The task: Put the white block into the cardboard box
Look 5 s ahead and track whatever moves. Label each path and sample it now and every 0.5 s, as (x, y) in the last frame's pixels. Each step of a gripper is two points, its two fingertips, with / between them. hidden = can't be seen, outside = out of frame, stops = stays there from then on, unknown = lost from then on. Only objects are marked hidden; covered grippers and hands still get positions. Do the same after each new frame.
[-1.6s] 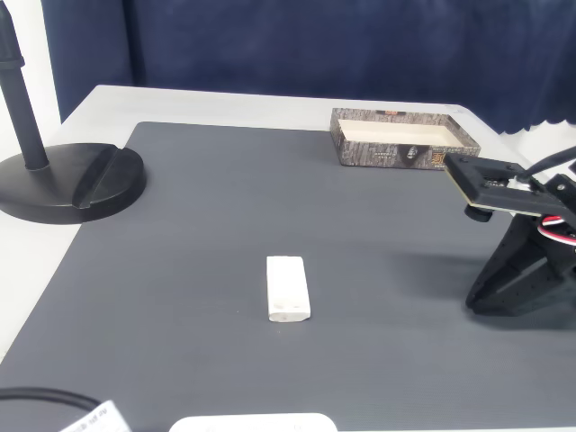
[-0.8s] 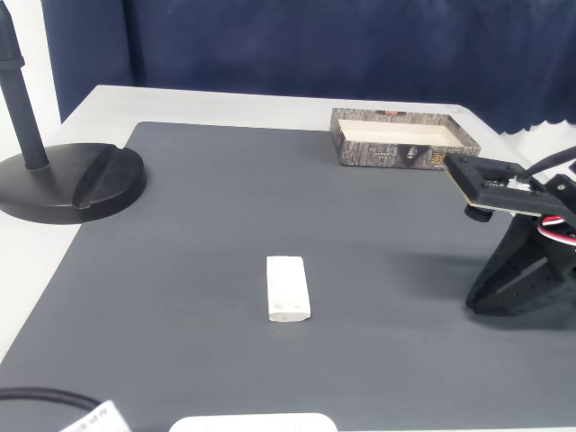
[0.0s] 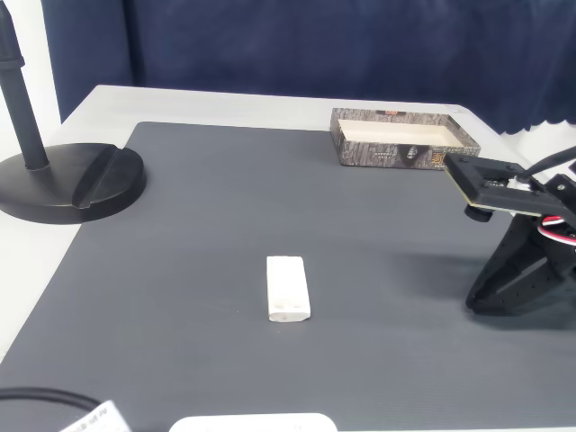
black robot gripper: (468, 304)/(475, 311) (469, 306)/(476, 313) (470, 307)/(477, 315) (453, 292)/(459, 300) (432, 272)/(437, 279) (406, 254)/(410, 260) (360, 240)/(364, 246) (326, 235)/(330, 241) (311, 244)/(314, 250) (295, 253)/(299, 259) (293, 258)/(299, 264)

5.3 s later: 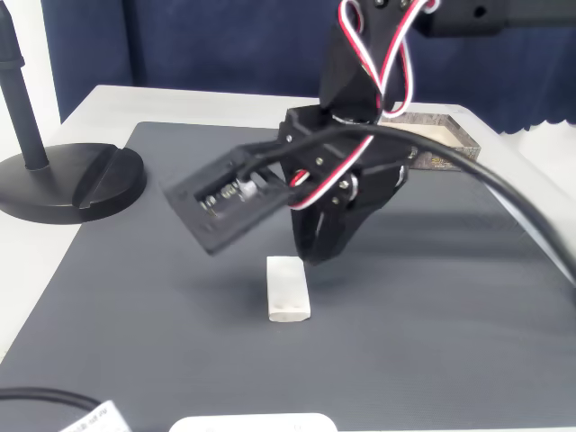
black robot gripper: (303, 258)/(312, 263) (305, 259)/(316, 264) (298, 257)/(328, 262) (289, 255)/(336, 261) (277, 252)/(340, 262) (283, 256)/(346, 264) (288, 261)/(352, 266) (286, 264)/(350, 268) (279, 266)/(344, 272) (272, 268)/(337, 275) (267, 272)/(332, 278)

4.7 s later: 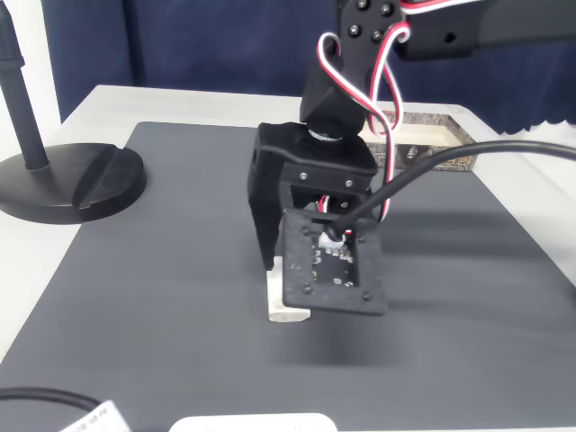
white block: (288, 288) (288, 288) (288, 288) (288, 288) (288, 288) (288, 288) (288, 289) (287, 289) (284, 291) (310, 268) (336, 246)
black robot gripper: (269, 269)/(334, 276) (265, 273)/(330, 280) (261, 278)/(326, 283) (257, 282)/(322, 286) (255, 284)/(320, 287) (257, 285)/(319, 288) (260, 287)/(318, 288) (262, 288)/(313, 289) (261, 288)/(303, 291) (288, 263)/(329, 272) (315, 238)/(354, 253)

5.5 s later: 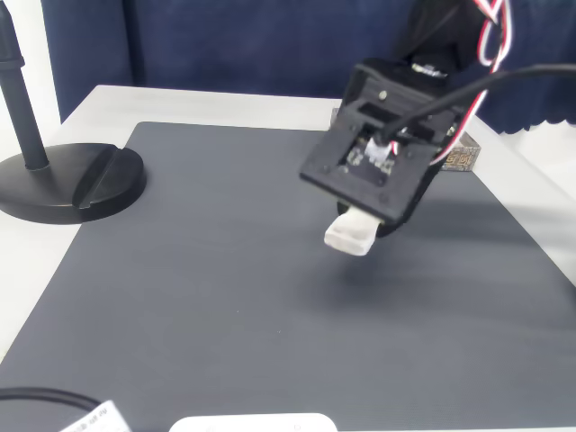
white block: (362, 223) (366, 188) (370, 153) (381, 118) (394, 102) (396, 113) (398, 123) (396, 128) (394, 134) (391, 139) (388, 141)
black robot gripper: (342, 212)/(380, 234) (354, 176)/(379, 198) (366, 140)/(379, 162) (381, 106)/(386, 127) (395, 92)/(398, 111) (396, 103)/(402, 121) (396, 113)/(405, 130) (394, 118)/(402, 134) (391, 123)/(400, 139) (387, 122)/(399, 142) (381, 112)/(401, 140)

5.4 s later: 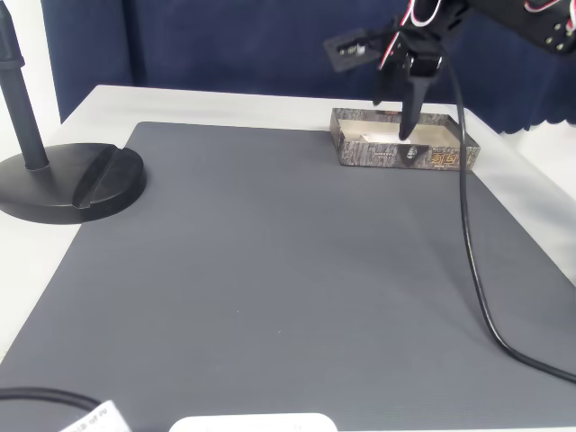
black robot gripper: (376, 104)/(402, 139) (387, 84)/(401, 103) (398, 83)/(401, 89) (405, 153)/(410, 160) (419, 206)/(425, 213) (435, 246)/(443, 254) (452, 286)/(462, 294) (453, 301)/(462, 309) stops

